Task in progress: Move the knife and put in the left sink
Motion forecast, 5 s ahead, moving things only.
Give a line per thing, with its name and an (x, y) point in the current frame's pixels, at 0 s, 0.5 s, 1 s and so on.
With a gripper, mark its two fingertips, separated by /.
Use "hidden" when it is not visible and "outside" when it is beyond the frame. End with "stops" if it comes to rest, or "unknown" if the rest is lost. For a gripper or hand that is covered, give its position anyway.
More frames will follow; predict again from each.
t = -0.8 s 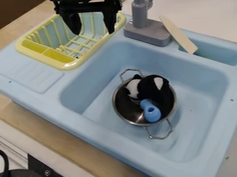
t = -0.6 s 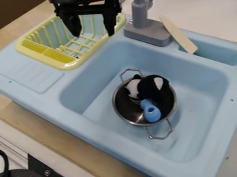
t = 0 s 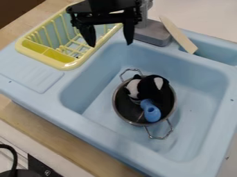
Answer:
toy knife with teal handle: (188, 43) (188, 43) (188, 43) (188, 43) (188, 43) (188, 43) (189, 42) (189, 42) (189, 43) (188, 44) (179, 41)
black robot gripper: (93, 47)/(129, 45) (115, 44)/(151, 37) (135, 39)/(170, 31) (147, 35)/(181, 27) (153, 32)/(187, 23) (159, 29)/(192, 20) (161, 29)/(194, 19) (167, 31)/(192, 23) (173, 34)/(189, 29) (177, 38)/(185, 35) (166, 36)/(174, 34)

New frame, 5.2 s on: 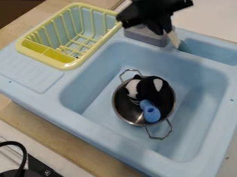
toy knife with teal handle: (175, 39) (161, 31) (141, 26) (121, 21) (100, 16) (79, 10) (58, 4) (62, 10) (81, 24) (75, 34) (70, 41)
black robot gripper: (161, 35)/(170, 32) (144, 27)/(153, 25) (124, 23)/(133, 20) (104, 18)/(113, 15) outside outside outside outside (78, 27)/(84, 22) (70, 39)/(79, 29) (58, 48)/(74, 29)

